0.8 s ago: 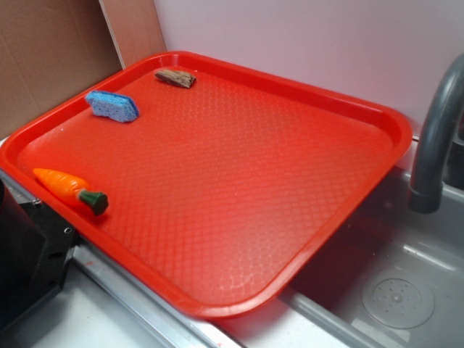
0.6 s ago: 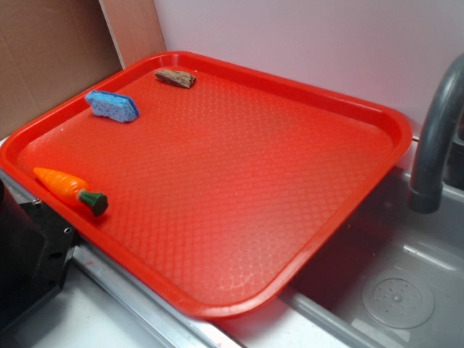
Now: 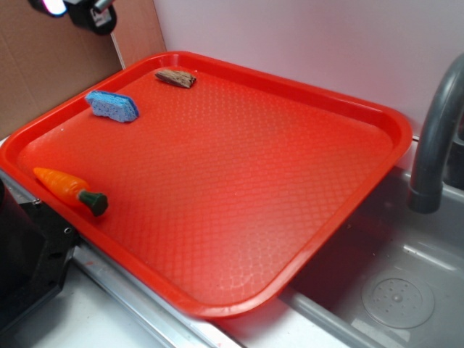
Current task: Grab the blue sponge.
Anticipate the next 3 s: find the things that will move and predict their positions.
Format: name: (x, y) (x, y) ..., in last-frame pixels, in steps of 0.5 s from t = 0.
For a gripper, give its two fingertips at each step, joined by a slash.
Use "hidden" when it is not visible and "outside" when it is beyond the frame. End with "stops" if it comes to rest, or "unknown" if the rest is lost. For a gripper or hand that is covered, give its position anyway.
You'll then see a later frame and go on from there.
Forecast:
blue sponge: (112, 107) (112, 107) (112, 107) (111, 108) (102, 86) (89, 76) (82, 70)
robot's right gripper: (65, 18)/(105, 32) (97, 25)/(104, 47) (121, 73)/(102, 101) (143, 114)/(126, 137) (138, 100)/(126, 115) (140, 55)/(139, 75) (119, 72)/(136, 85)

